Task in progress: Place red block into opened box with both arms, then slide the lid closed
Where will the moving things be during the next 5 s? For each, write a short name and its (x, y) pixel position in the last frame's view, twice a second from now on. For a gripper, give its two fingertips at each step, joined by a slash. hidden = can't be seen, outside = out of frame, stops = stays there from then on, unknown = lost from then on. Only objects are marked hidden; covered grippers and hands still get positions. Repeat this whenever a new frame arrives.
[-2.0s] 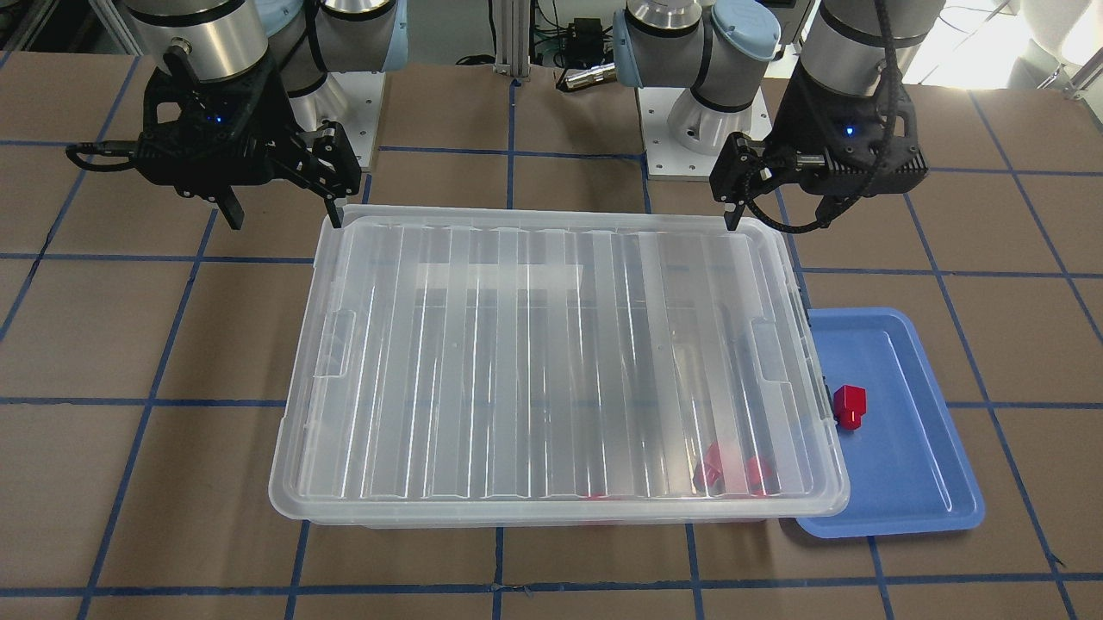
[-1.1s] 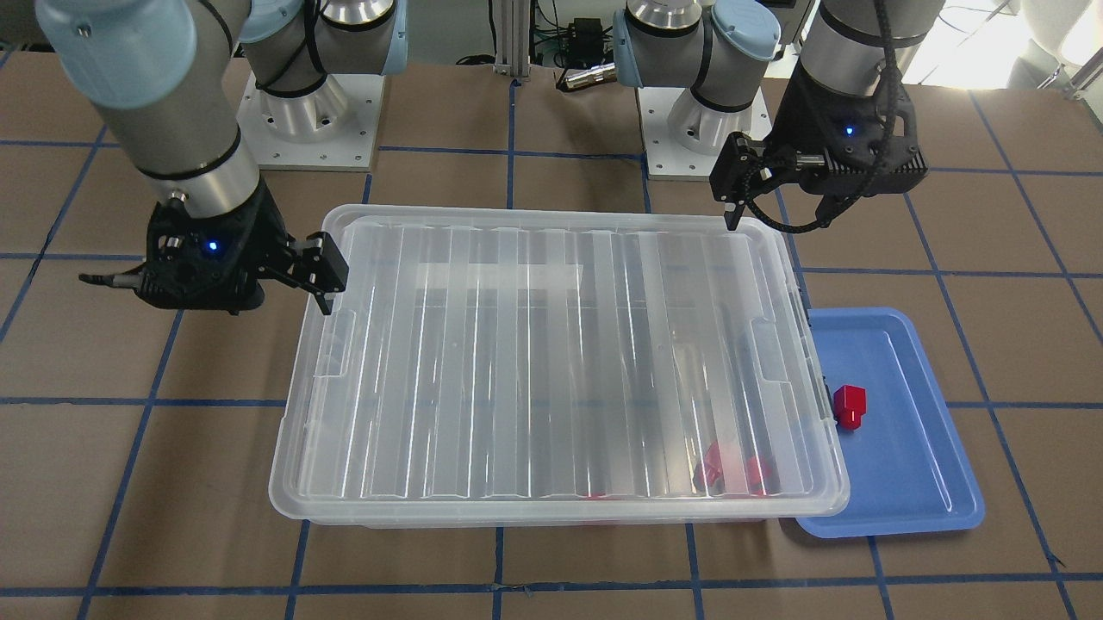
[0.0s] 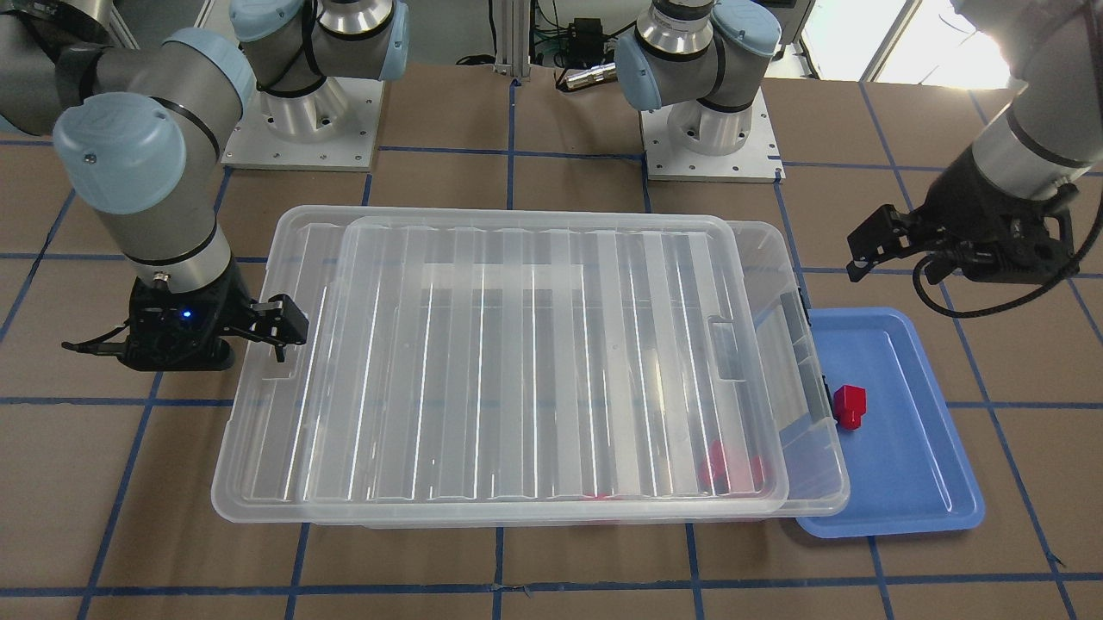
clear plastic lid: (502, 358) (455, 359) (410, 360) (396, 359) (382, 358) stops
red block: (850, 406) (850, 406) (850, 407) (854, 408) (857, 410) (867, 367) (853, 334) (795, 343) (737, 353) (691, 361) (681, 366)
robot's left gripper: (922, 279)/(850, 277) (909, 352)/(849, 346) (893, 395)/(839, 384) (869, 406)/(819, 395) (854, 409)/(832, 405) (886, 378)/(864, 374) (822, 311)/(795, 306) (727, 328)/(702, 324) (708, 351)/(685, 347) (695, 357)/(673, 354) (700, 365)/(667, 362)
robot's right gripper: (283, 356)/(203, 358) (217, 361)/(134, 363) (173, 361)/(89, 362) (151, 359)/(66, 359) (145, 357)/(60, 356) (143, 356)/(57, 356) (140, 354)/(53, 355) (130, 327)/(37, 329) (190, 248)/(93, 246) (259, 234)/(163, 233) (260, 235)/(164, 233)

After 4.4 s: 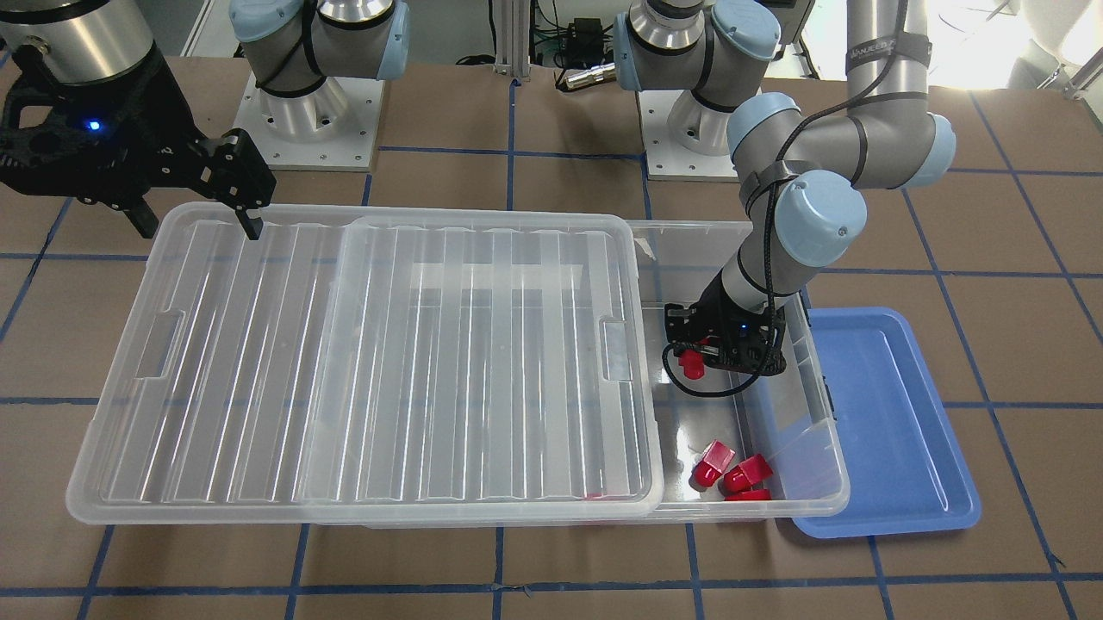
clear plastic lid: (376, 358) (376, 358) (376, 358) (376, 358) (384, 359) (398, 359) (412, 360) (453, 360) (500, 360) (547, 360) (562, 360)
robot's left gripper: (697, 355)/(675, 352) (693, 364)/(670, 362) (729, 354)/(667, 349) (775, 289)/(701, 283) (803, 227)/(721, 221) (810, 220)/(727, 214) (812, 218)/(729, 213) stops
robot's right gripper: (253, 234)/(157, 232) (261, 235)/(165, 233) (248, 239)/(151, 237) (107, 258)/(6, 254) (67, 314)/outside (104, 335)/(19, 341) (140, 339)/(58, 347) (211, 345)/(130, 350) (271, 344)/(191, 347) (296, 346)/(216, 348) (279, 321)/(188, 322)

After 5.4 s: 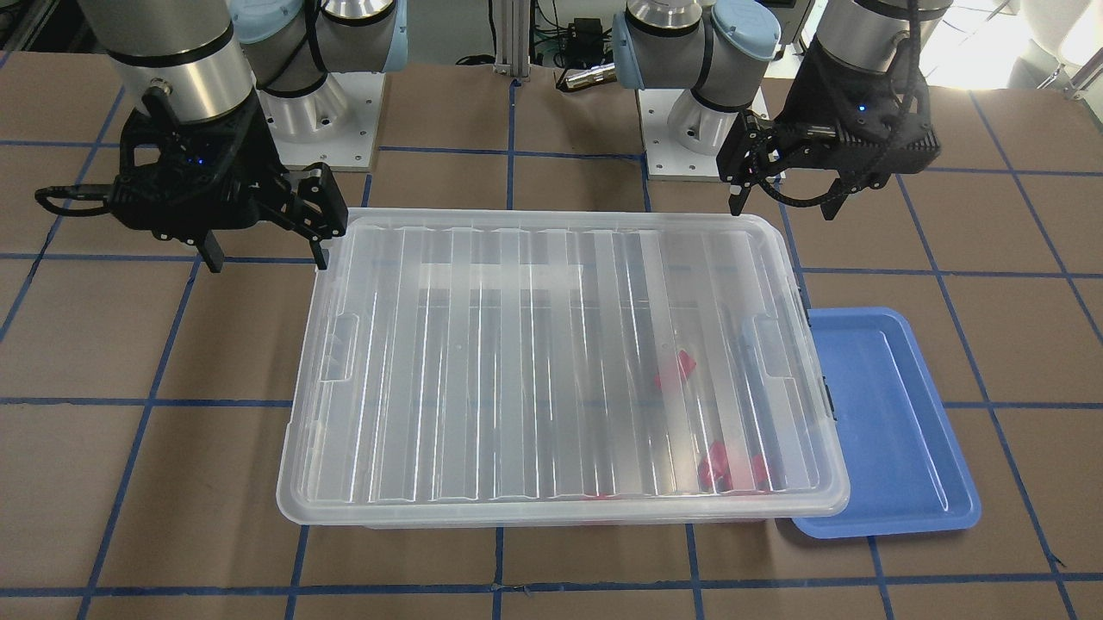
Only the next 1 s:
robot's right gripper: (320, 264)/(224, 266) (333, 240)/(238, 242) (336, 240)/(241, 243)

